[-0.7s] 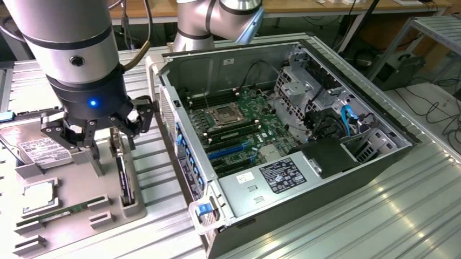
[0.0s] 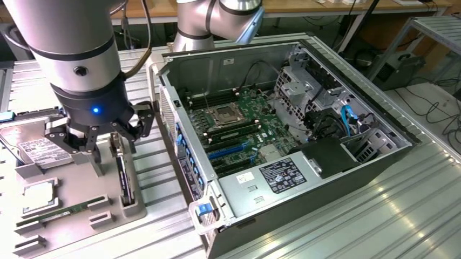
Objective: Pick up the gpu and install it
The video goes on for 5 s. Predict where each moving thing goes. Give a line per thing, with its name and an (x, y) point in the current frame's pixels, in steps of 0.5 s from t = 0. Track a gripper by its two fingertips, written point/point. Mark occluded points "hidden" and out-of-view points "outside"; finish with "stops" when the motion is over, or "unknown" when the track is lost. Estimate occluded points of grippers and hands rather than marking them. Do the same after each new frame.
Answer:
gripper: (132, 151)/(101, 159) (132, 153)/(102, 161) (133, 156)/(103, 164) (134, 158)/(104, 166) (134, 160)/(105, 168) (134, 162)/(105, 169) (134, 162)/(105, 170) (134, 161)/(105, 169) (135, 163)/(106, 171) (135, 166)/(107, 174) (136, 169)/(108, 176)

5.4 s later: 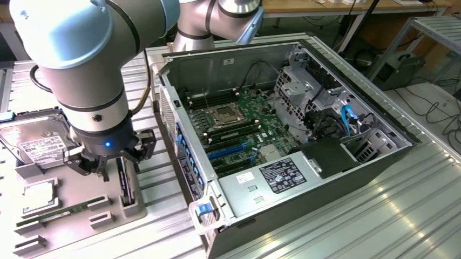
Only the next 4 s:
gripper: (136, 170)/(108, 177) (133, 171)/(112, 177) (131, 173)/(115, 177) stops

